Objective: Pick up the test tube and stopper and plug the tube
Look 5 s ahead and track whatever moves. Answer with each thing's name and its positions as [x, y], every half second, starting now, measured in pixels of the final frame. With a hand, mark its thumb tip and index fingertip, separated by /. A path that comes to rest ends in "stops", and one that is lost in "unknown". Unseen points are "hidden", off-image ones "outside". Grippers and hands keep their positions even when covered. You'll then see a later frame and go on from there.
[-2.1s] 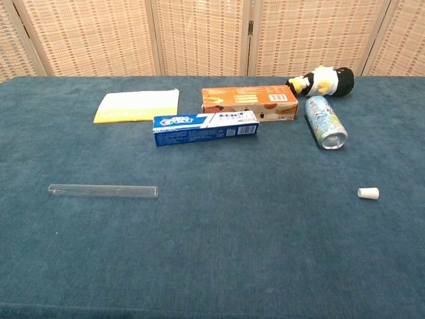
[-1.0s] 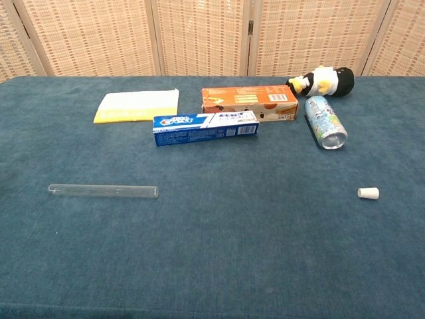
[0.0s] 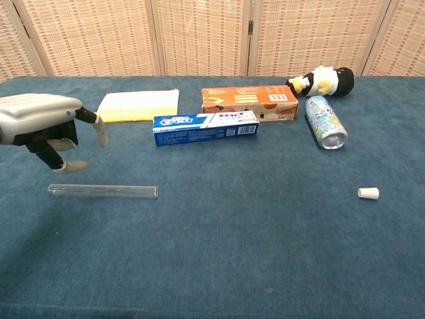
clear glass test tube: [104, 191] [104, 191] [104, 191] [103, 192] [99, 190] [92, 178] [69, 151] [57, 145] [56, 151] [56, 157] [56, 160]
left robot hand: [87, 164]/[104, 146] [104, 189]/[116, 176] [108, 195]/[118, 183] [109, 198]/[116, 188] [105, 196]/[110, 187] [97, 183]/[102, 174] [73, 157]/[78, 145] [61, 152]/[66, 139] [59, 158]/[65, 145] [59, 164]/[65, 151] [58, 167]/[64, 154]
right robot hand: outside outside outside outside outside outside outside [424, 158]/[401, 170] [424, 169]/[395, 180] [419, 178]/[383, 191] [406, 172]/[369, 187]

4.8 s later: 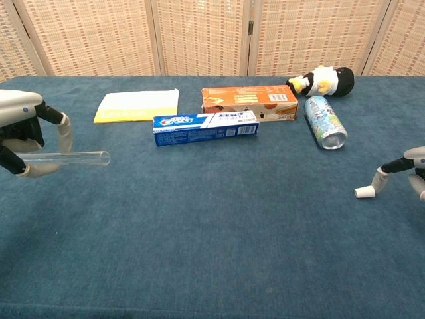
clear glass test tube: [56, 160] [54, 160] [53, 159] [53, 160] [52, 164] [51, 169] [50, 172] [49, 174] [47, 174] [48, 164] [64, 142]
white stopper: [365, 192] [356, 189] [355, 189] [355, 189] [355, 189] [355, 189] [355, 189] [355, 189] [355, 189] [354, 180] [353, 144]
left robot hand: [59, 167]/[65, 154] [57, 168]/[63, 155] [55, 166]/[62, 153] [55, 168]/[62, 155] [54, 173]/[61, 159] [54, 176]/[60, 163] [53, 179]/[59, 167] [51, 181]/[58, 169] [50, 181]/[56, 169] [52, 171]/[58, 159] [66, 148]/[73, 135]
right robot hand: [410, 176]/[374, 192] [399, 165]/[362, 180] [411, 144]/[369, 147] [412, 135]/[376, 100] [390, 157]/[364, 130] [372, 185]/[353, 167] [368, 190]/[353, 176] [363, 193]/[350, 181] [360, 192]/[349, 182] [358, 182]/[349, 173] [357, 145]/[348, 136]

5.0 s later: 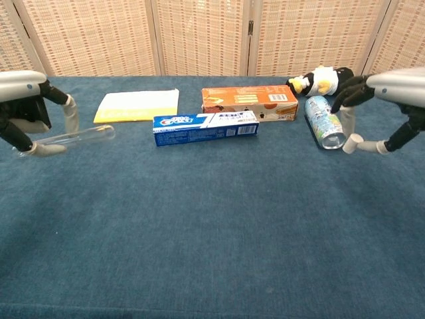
clear glass test tube: [64, 142] [109, 99] [140, 91] [154, 92] [155, 92] [159, 91] [158, 90] [156, 92] [149, 96] [132, 118] [140, 146]
white stopper: [353, 144] [317, 47] [257, 15] [226, 30] [209, 32] [205, 31] [202, 37] [200, 42] [202, 58] [190, 102] [196, 150]
left robot hand: [66, 148]/[73, 135] [110, 108]/[116, 94] [141, 100]/[145, 87] [155, 101]/[158, 89] [155, 101]/[159, 89] [158, 101]/[161, 89] [158, 100]/[161, 88] [157, 100]/[161, 88] [151, 103]/[155, 91] [137, 124]/[141, 113] [146, 152]/[150, 142]
right robot hand: [357, 145]/[348, 136] [325, 48]/[316, 35] [267, 15]/[260, 0] [234, 31]/[225, 18] [216, 33]/[208, 19] [213, 33]/[205, 19] [209, 39]/[201, 26] [204, 46]/[196, 32] [209, 67]/[195, 43] [251, 65]/[220, 14] [313, 57]/[280, 1]

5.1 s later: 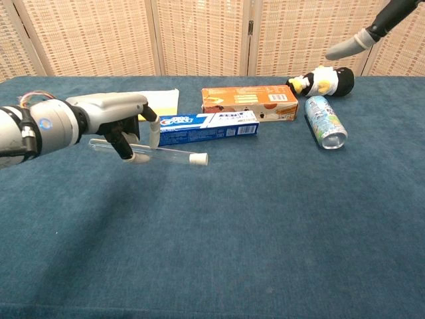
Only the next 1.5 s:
clear glass test tube: [143, 152] [159, 168] [164, 175] [164, 174]
white stopper: [199, 159] [212, 179] [214, 186] [214, 185]
left robot hand: [149, 158]/[153, 148] [164, 174]/[170, 163] [146, 166]/[158, 151] [115, 148]/[130, 126]
right robot hand: [326, 55]/[293, 0] [342, 57]/[309, 0] [373, 56]/[339, 2] [410, 57]/[377, 5]

